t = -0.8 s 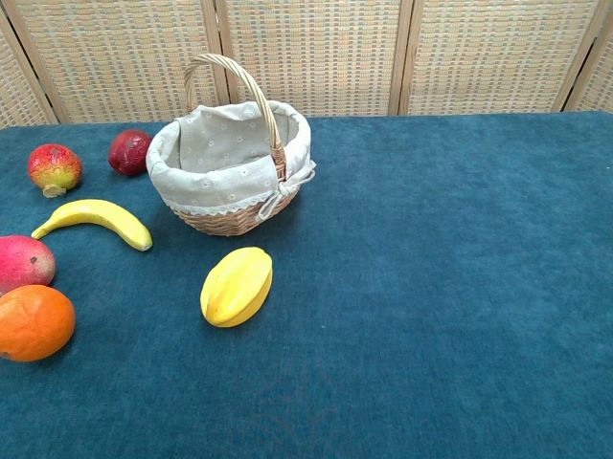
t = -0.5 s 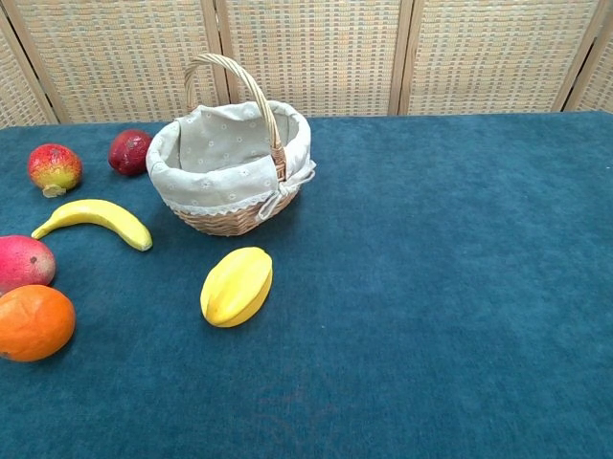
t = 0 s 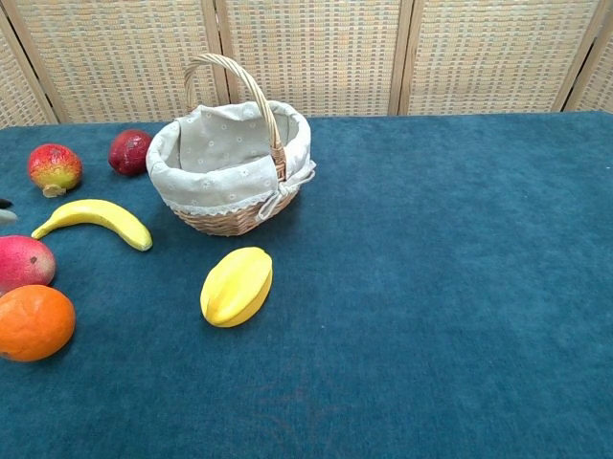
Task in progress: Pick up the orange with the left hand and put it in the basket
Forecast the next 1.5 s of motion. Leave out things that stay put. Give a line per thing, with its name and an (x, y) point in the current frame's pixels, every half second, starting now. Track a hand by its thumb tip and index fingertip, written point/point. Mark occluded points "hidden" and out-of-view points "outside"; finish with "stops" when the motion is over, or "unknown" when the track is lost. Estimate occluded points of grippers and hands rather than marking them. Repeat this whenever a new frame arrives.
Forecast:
orange: (32, 323) (29, 292) (65, 170) (153, 114)
left robot hand: (0, 282)/(15, 218) (8, 314)/(56, 251) (63, 214)/(103, 150) (154, 146)/(185, 75)

